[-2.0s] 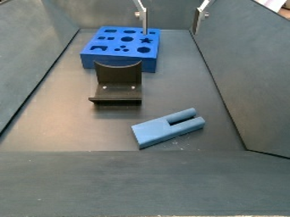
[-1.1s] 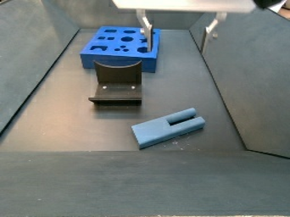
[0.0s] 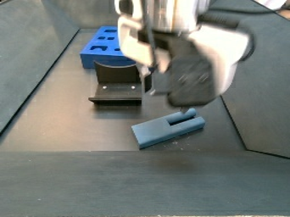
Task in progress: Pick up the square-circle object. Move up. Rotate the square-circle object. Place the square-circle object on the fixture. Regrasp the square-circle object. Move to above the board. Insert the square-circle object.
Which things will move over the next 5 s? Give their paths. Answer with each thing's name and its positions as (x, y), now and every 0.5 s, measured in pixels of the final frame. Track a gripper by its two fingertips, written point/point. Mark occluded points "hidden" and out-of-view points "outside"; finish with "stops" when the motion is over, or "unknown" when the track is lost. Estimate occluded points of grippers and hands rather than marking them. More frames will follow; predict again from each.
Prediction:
light blue two-pronged square-circle object: (167, 128) (167, 128) (167, 128) (166, 127) (168, 126) (168, 120) (167, 105) (167, 90) (166, 80) (166, 76) (167, 72)
gripper: (149, 91)/(182, 109) (163, 103)/(192, 124) (173, 112)/(200, 133) (178, 118)/(190, 127) (181, 117)/(193, 126) (181, 116)/(193, 126) (183, 103)/(196, 113) (179, 73)/(191, 82) (182, 69)/(190, 79) (184, 69)/(187, 79) (187, 70)/(184, 79)

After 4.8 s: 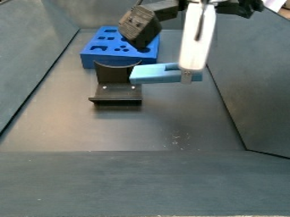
light blue two-pronged square-circle object: (165, 73) (169, 71) (174, 67) (179, 65) (184, 65) (183, 76) (180, 88) (179, 92) stops
gripper: (186, 70)/(185, 79) (189, 70)/(182, 79) (191, 71)/(180, 77) (193, 73)/(178, 76) (194, 74)/(177, 74) (192, 87)/(176, 87) (188, 102)/(174, 103) (198, 96)/(164, 96) (203, 78)/(166, 78) (205, 67)/(169, 72) (200, 66)/(172, 77)

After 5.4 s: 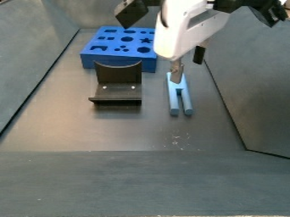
light blue two-pronged square-circle object: (179, 92) (179, 92) (179, 92) (179, 92) (179, 92) (179, 92) (179, 92) (179, 92) (179, 92) (179, 92) (181, 83)
gripper: (196, 64)/(177, 80) (190, 62)/(183, 82) (184, 61)/(190, 83) (178, 62)/(197, 83) (173, 63)/(202, 81) (169, 66)/(205, 78) (168, 69)/(206, 74) (168, 73)/(206, 75) (167, 90)/(202, 91) (165, 103)/(198, 104) (173, 101)/(188, 102)

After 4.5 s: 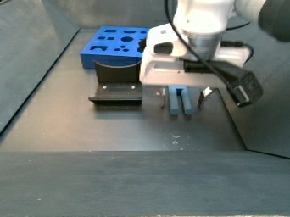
light blue two-pronged square-circle object: (179, 92) (181, 83) (184, 73) (187, 53) (193, 30) (180, 18) (163, 9) (148, 6) (135, 12) (128, 27) (120, 42)
gripper: (165, 103)/(198, 104) (173, 101)/(188, 102) (176, 87)/(192, 87) (178, 67)/(196, 68) (183, 40)/(203, 42) (169, 24)/(188, 25) (152, 17)/(170, 18) (139, 14)/(156, 15) (127, 27)/(145, 28) (112, 29)/(130, 28) (108, 46)/(126, 45)

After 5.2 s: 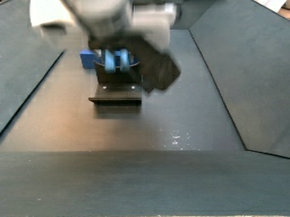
light blue two-pronged square-circle object: (117, 48) (117, 57) (116, 66) (116, 69) stops
gripper: (109, 58)/(126, 58) (109, 84)/(124, 83) (97, 76)/(131, 75) (91, 51)/(129, 50) (108, 50)/(146, 49) (131, 49)/(169, 49) (146, 50)/(180, 54) (150, 45)/(177, 51) (152, 48)/(174, 53) (154, 51)/(169, 51) (159, 54)/(164, 44)

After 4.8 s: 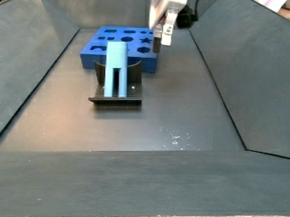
light blue two-pronged square-circle object: (116, 69) (116, 69) (116, 69) (116, 69) (116, 69) (116, 69) (116, 68) (117, 67) (118, 65) (118, 64) (132, 51)
gripper: (156, 52)/(166, 46) (161, 56)/(163, 44) (163, 56)/(164, 44) (162, 56)/(164, 43) (151, 55)/(153, 42) (141, 55)/(141, 43) (134, 56)/(132, 43) (129, 56)/(125, 43) (124, 56)/(120, 43) (123, 52)/(121, 45) (139, 38)/(138, 29)

